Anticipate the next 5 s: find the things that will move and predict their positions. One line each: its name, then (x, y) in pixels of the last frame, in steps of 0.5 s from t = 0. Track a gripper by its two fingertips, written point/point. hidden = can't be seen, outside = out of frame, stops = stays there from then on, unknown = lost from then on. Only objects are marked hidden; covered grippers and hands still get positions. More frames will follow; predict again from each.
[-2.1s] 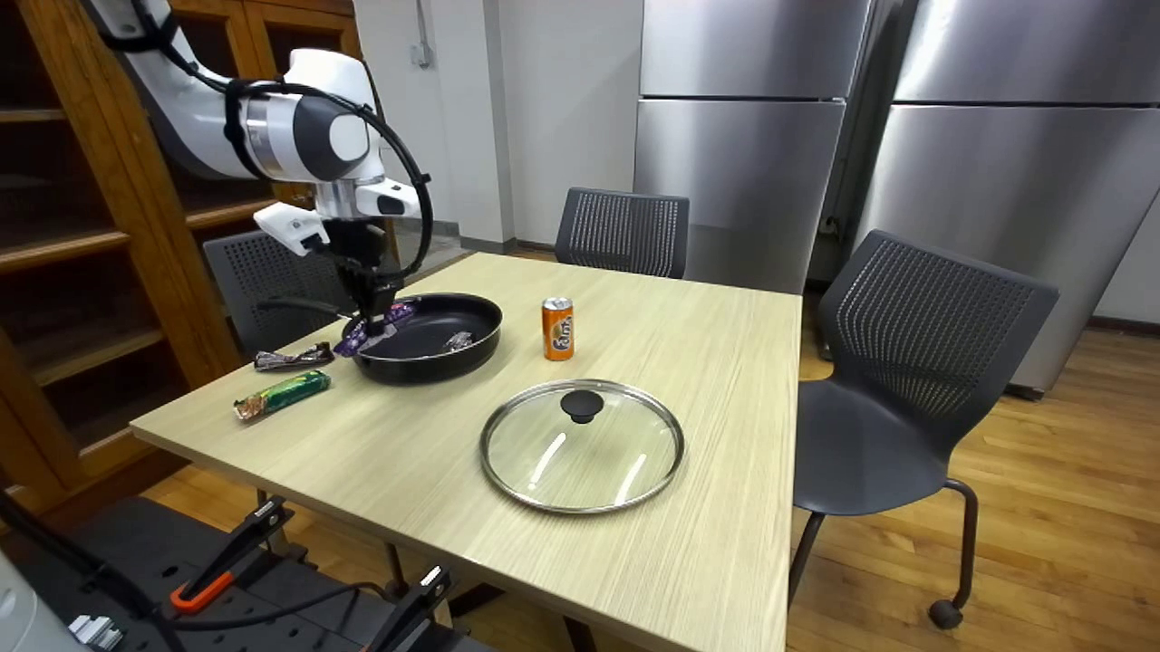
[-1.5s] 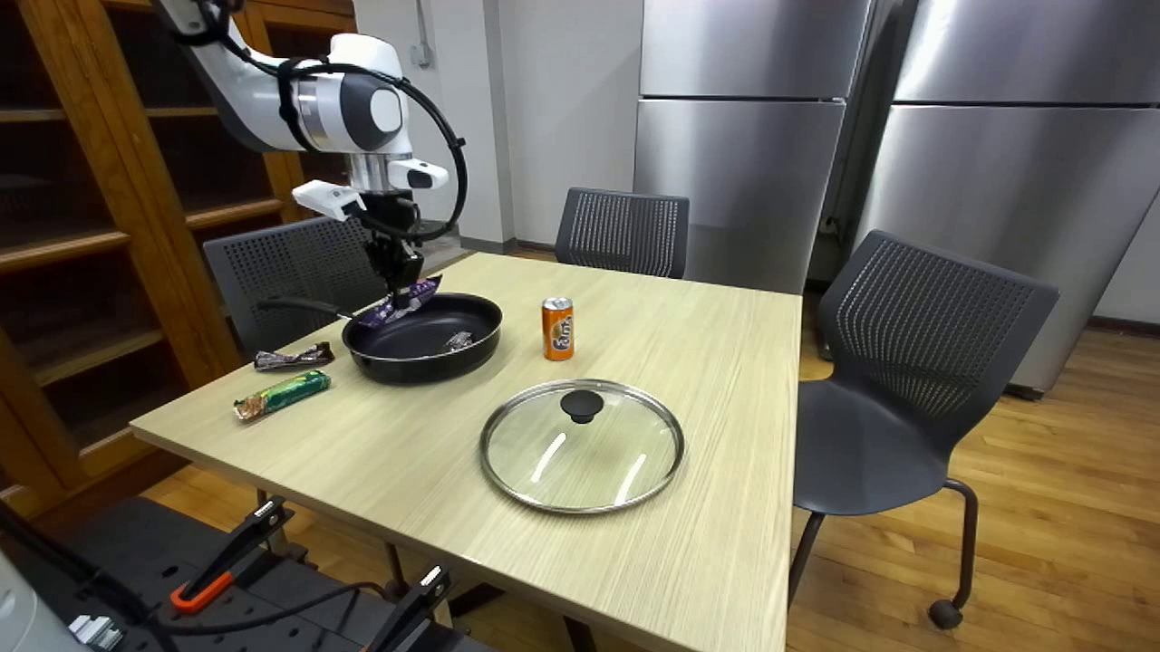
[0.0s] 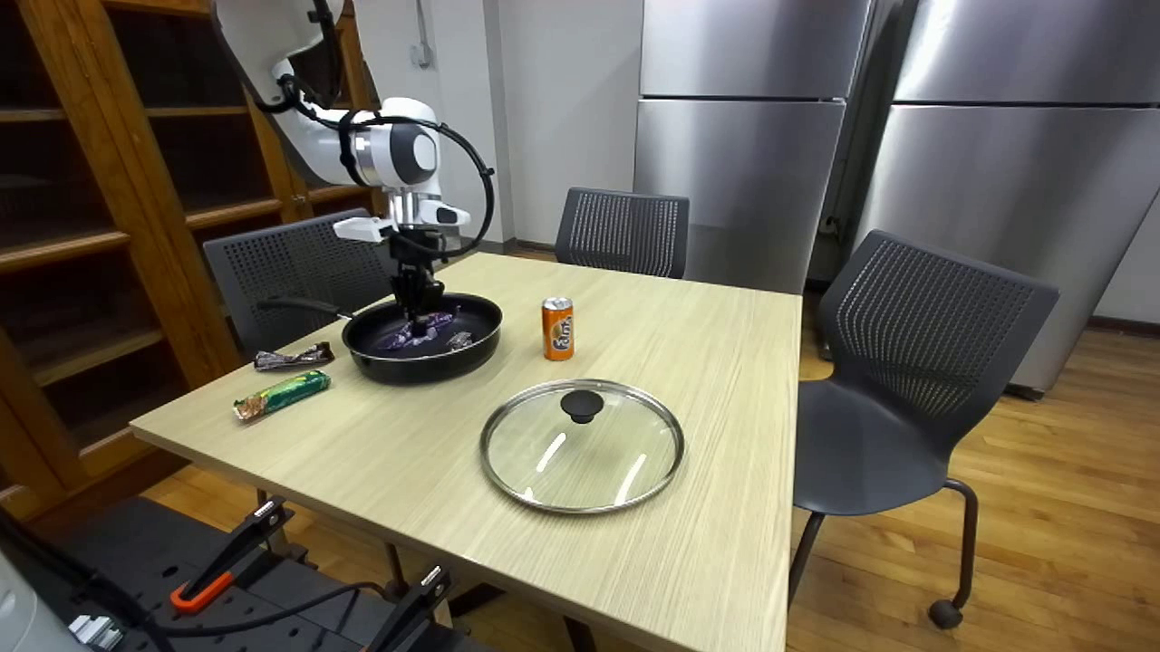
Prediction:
gripper: (421, 336)/(417, 335) (430, 335)/(414, 331) (429, 321)/(399, 312) (395, 323)/(362, 312) (352, 348)/(317, 335) (319, 366)/(281, 354) (297, 377)/(258, 365) (297, 379)/(258, 367) (300, 383)/(261, 369) (305, 387)/(271, 371) (314, 388)/(282, 371)

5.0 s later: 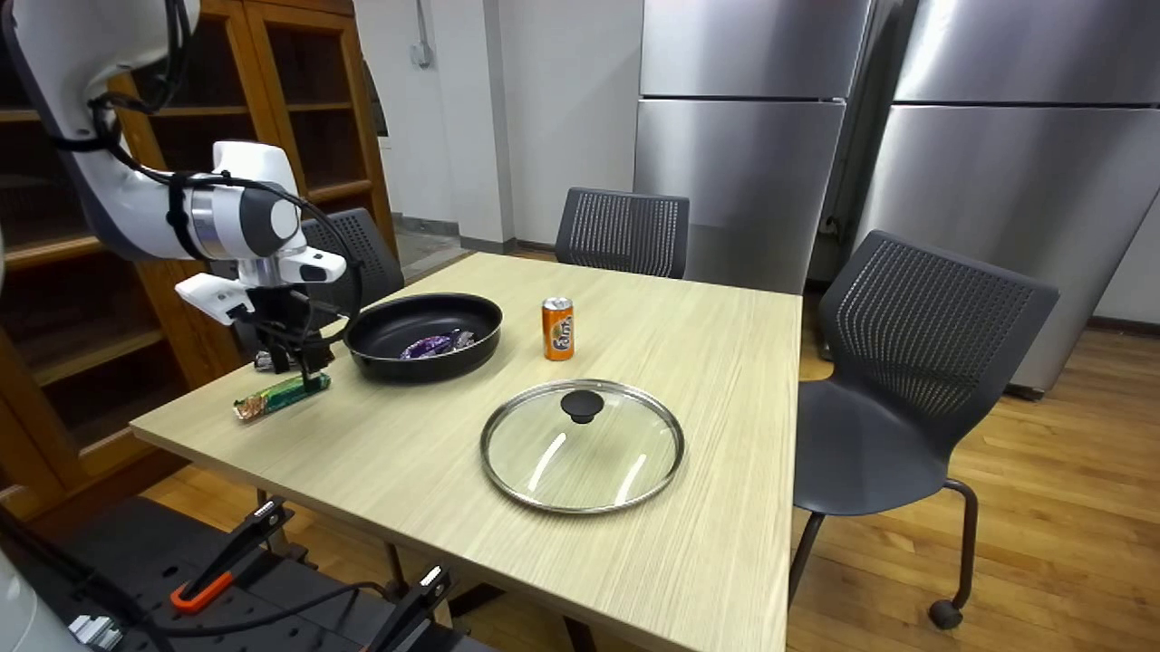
green snack bar: (283, 395) (283, 395) (282, 396) (279, 380) (291, 355) (316, 330) (352, 310) (388, 300) (400, 304) (405, 316) (410, 325)
gripper: (314, 388)/(282, 371) (316, 393)/(290, 379) (310, 390)/(297, 383) (305, 378)/(291, 372) (311, 346)/(297, 339) (334, 320)/(321, 314) (378, 306)/(366, 300) (415, 296)/(402, 290) (423, 301)/(411, 297) (427, 318)/(414, 314) (431, 328)/(419, 324)

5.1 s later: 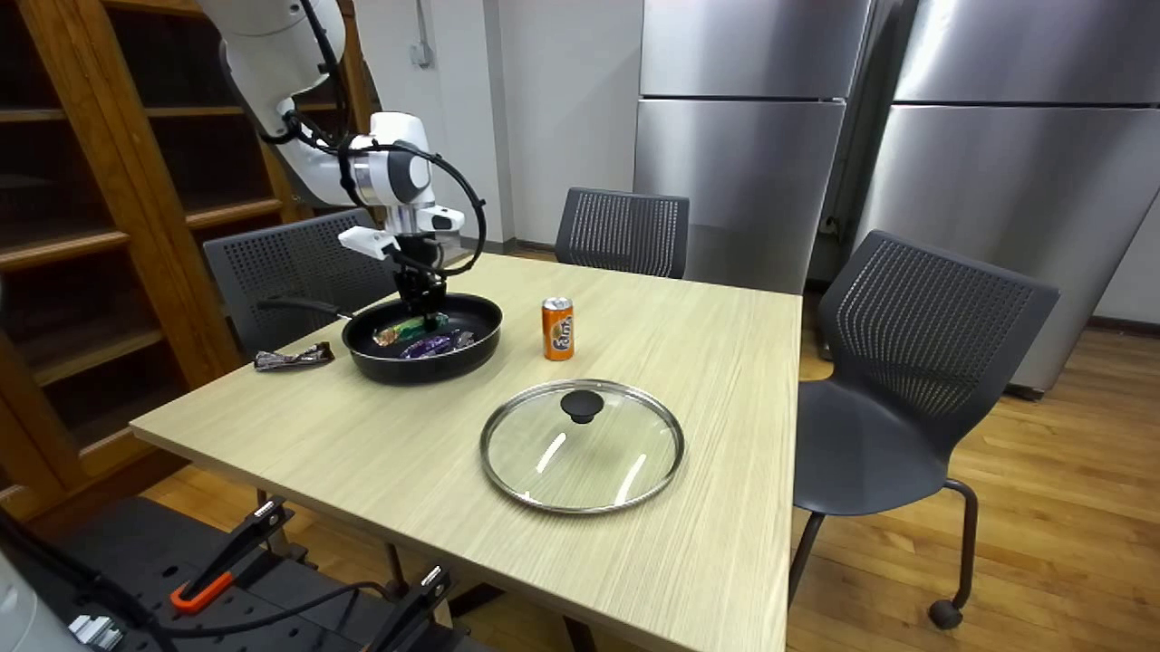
gripper: (432, 330)/(420, 326) (436, 335)/(424, 329) (439, 326)/(413, 314) (419, 310)/(393, 298) (384, 307)/(358, 294) (342, 320)/(315, 307) (318, 337)/(290, 323) (313, 352)/(285, 339) (317, 360)/(290, 346) (319, 360)/(294, 347) (314, 357)/(304, 351)

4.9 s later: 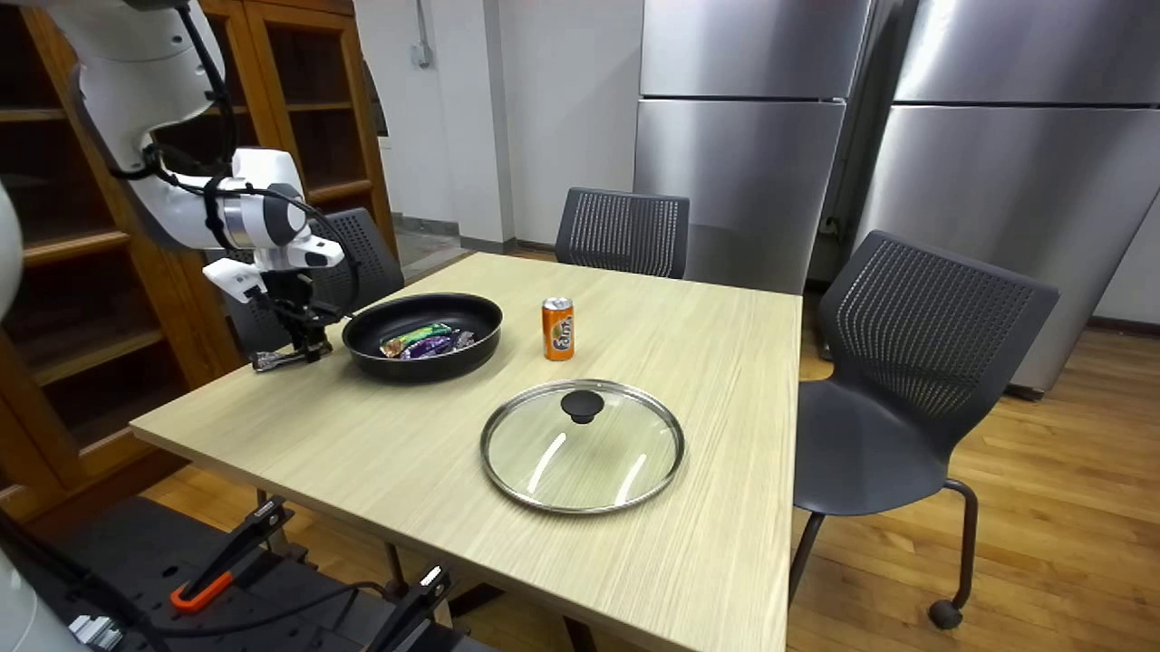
dark brown candy bar: (292, 357) (287, 350) (285, 332) (287, 314) (330, 303) (371, 292) (387, 301) (392, 304) (393, 308) (392, 312) (399, 322)
gripper: (315, 359)/(303, 352) (308, 349)/(301, 345) (298, 331)/(292, 328) (306, 315)/(299, 311) (344, 301)/(337, 297) (393, 296)/(388, 292) (409, 305)/(404, 301) (413, 308)/(408, 304) stops

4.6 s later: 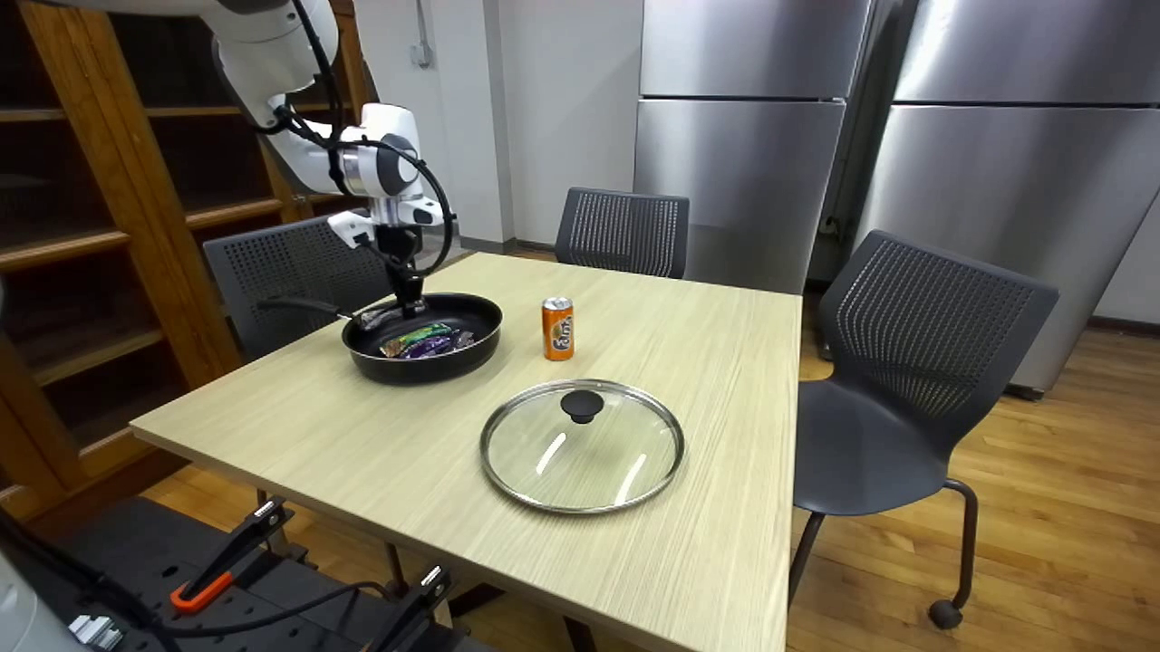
gripper: (411, 318)/(406, 315) (415, 318)/(405, 310) (417, 314)/(400, 299) (410, 301)/(392, 286) (399, 295)/(380, 278) (406, 295)/(386, 279) (433, 285)/(411, 270) (471, 288)/(451, 273) (499, 300)/(479, 284) (514, 334)/(496, 315) (528, 367)/(514, 343)

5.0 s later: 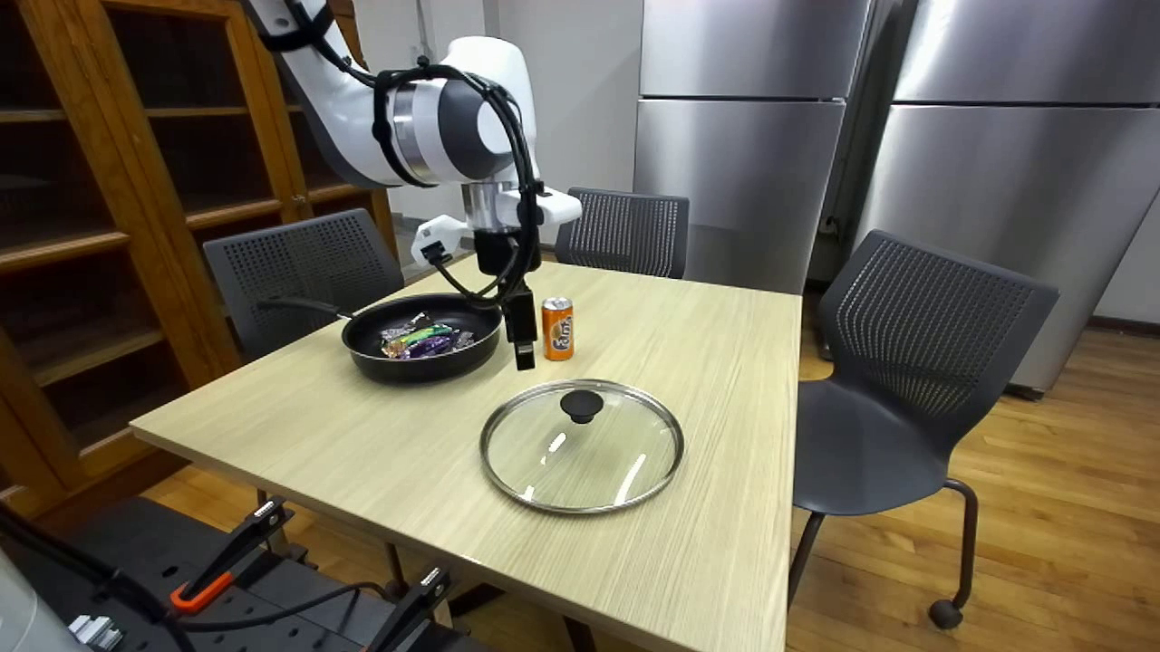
glass lid with black knob: (582, 446) (582, 446) (582, 446) (582, 446) (582, 446) (582, 446) (582, 446) (582, 448) (580, 448) (575, 438) (560, 412)
gripper: (528, 367)/(514, 343) (539, 397)/(531, 366) (540, 397)/(534, 364) (540, 401)/(535, 368) (552, 405)/(548, 373) (570, 414)/(568, 382) (583, 426)/(581, 394) (586, 429)/(585, 407) (585, 429)/(584, 408) (582, 418)/(579, 396) (569, 392)/(564, 371)

